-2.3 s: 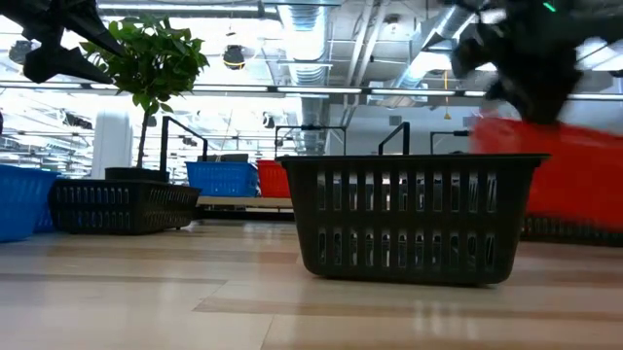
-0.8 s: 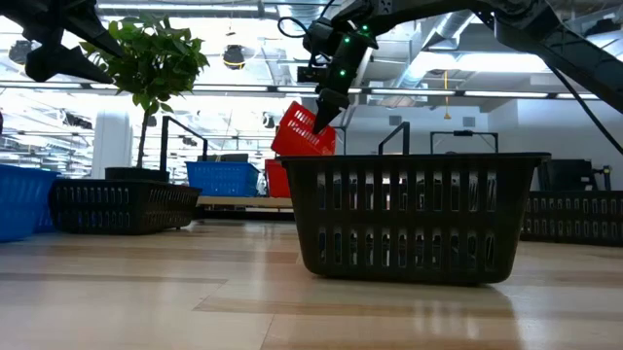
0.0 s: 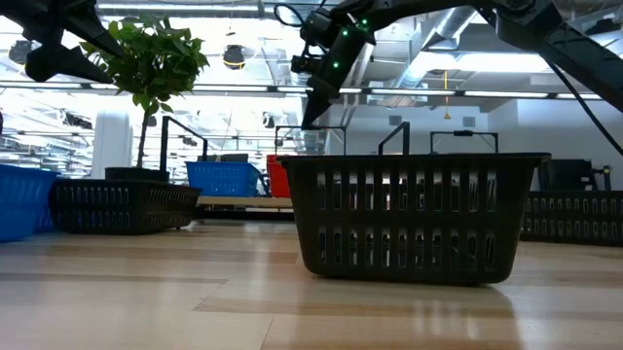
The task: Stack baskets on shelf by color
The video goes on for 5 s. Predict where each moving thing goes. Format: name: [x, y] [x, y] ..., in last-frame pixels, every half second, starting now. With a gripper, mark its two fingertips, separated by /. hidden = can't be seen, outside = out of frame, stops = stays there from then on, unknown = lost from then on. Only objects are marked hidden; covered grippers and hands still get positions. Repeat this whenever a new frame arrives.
blue plastic basket: [19, 203] [19, 203] [19, 203] [19, 203] [19, 203] [19, 203] [19, 203] [19, 203] [19, 203] [104, 205] [241, 208]
robot's left gripper: [112, 88]/[122, 65] [96, 103]/[105, 79] [87, 122]/[95, 93] [91, 123]/[101, 95] [91, 123]/[102, 96] [92, 124]/[104, 97] [92, 124]/[104, 97] [84, 126]/[97, 99] [70, 173]/[75, 170] [119, 204]/[119, 204] [262, 119]/[262, 119]
robot's right gripper: [302, 126]/[304, 124] [310, 123]/[311, 127] outside/[153, 9] outside outside/[12, 20] outside outside/[12, 201] [144, 100]/[149, 112] outside outside outside

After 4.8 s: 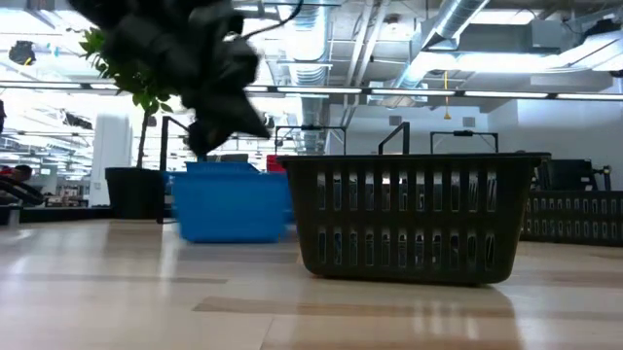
blue plastic basket: hidden hidden hidden hidden hidden [0, 224] [28, 219] [63, 214] [61, 214] [55, 198] [84, 143]
blue plastic basket: [232, 207] [256, 209] stops
robot's left gripper: [268, 141]/[268, 141] [112, 71]/[112, 71] outside outside outside outside outside outside outside outside [6, 188]/[6, 188]
robot's right gripper: outside outside outside [9, 97]/[48, 112] outside/[14, 156] outside/[11, 155] outside/[22, 160] [1, 102]/[35, 117] [152, 202]/[171, 202] [78, 195]/[107, 198] [136, 107]/[153, 116]

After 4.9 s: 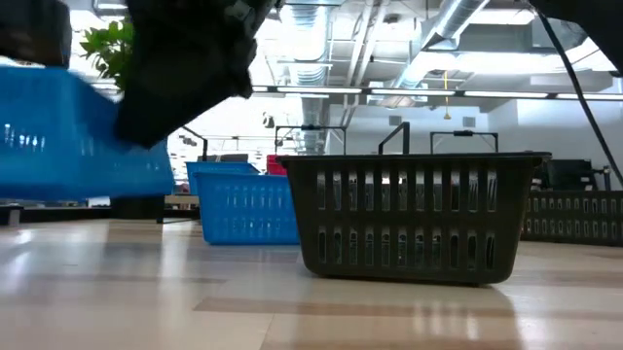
blue plastic basket: [63, 136] [169, 173] [193, 179] [193, 179] [193, 179] [192, 179] [191, 180] [173, 134] [185, 103] [240, 99] [242, 116]
blue plastic basket: [256, 209] [270, 209] stops
robot's left gripper: outside [103, 163]/[103, 163] outside [168, 19]/[163, 5] outside outside outside outside outside outside outside
robot's right gripper: [111, 130]/[131, 138] outside/[191, 1] [255, 30]/[263, 39] [352, 8]/[356, 18] [222, 3]/[246, 30] [201, 108]/[226, 130] [186, 119]/[207, 141] [185, 130]/[189, 135] [172, 16]/[173, 19] [252, 91]/[252, 91] [266, 120]/[265, 119]

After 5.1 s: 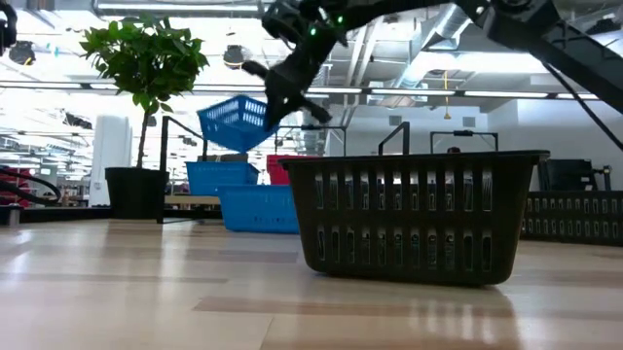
blue plastic basket: [238, 122] [238, 122] [235, 131] [233, 138] [233, 146] [229, 160] [228, 164] [228, 169] [228, 174] stops
robot's right gripper: [267, 130]/[266, 129] [266, 130]/[264, 129] [264, 130]/[261, 128] [257, 146]/[255, 144] [263, 149]/[257, 144] [263, 150]/[247, 136] [247, 104]/[248, 93] [248, 148]/[251, 140] [258, 85]/[261, 79] [348, 49]/[344, 56] [382, 130]/[360, 133]

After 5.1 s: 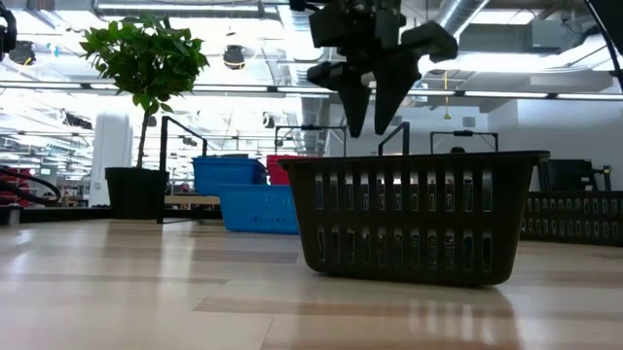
blue plastic basket: [273, 209] [273, 209] [273, 209] [273, 209] [273, 209] [273, 209] [274, 209] [272, 202] [256, 154] [248, 52] [236, 102]
robot's right gripper: [381, 134]/[356, 137] [359, 142]/[333, 143] [352, 142]/[327, 141] [353, 143]/[325, 138] [346, 142]/[317, 137] [357, 196]/[330, 188] [353, 205]/[328, 198] [336, 205]/[327, 201] [288, 140]/[287, 140] [253, 57]/[253, 57] [244, 104]/[244, 104]

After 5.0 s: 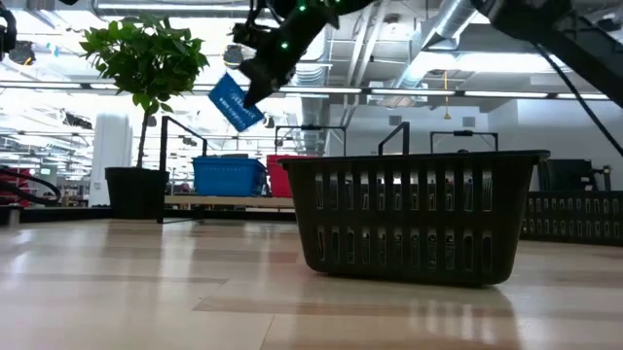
blue plastic basket: [236, 102] [241, 105] [247, 123] [245, 132] [232, 141] [229, 143] [230, 144] [233, 147] [233, 172] stops
robot's right gripper: [244, 104]/[244, 104] [249, 105]/[249, 105] [254, 127]/[254, 127] [249, 127]/[251, 127] [243, 123]/[246, 123] [229, 99]/[237, 100] [204, 128]/[212, 126] [206, 98]/[213, 96] [223, 121]/[229, 119] [305, 46]/[309, 47] [449, 107]/[439, 110]

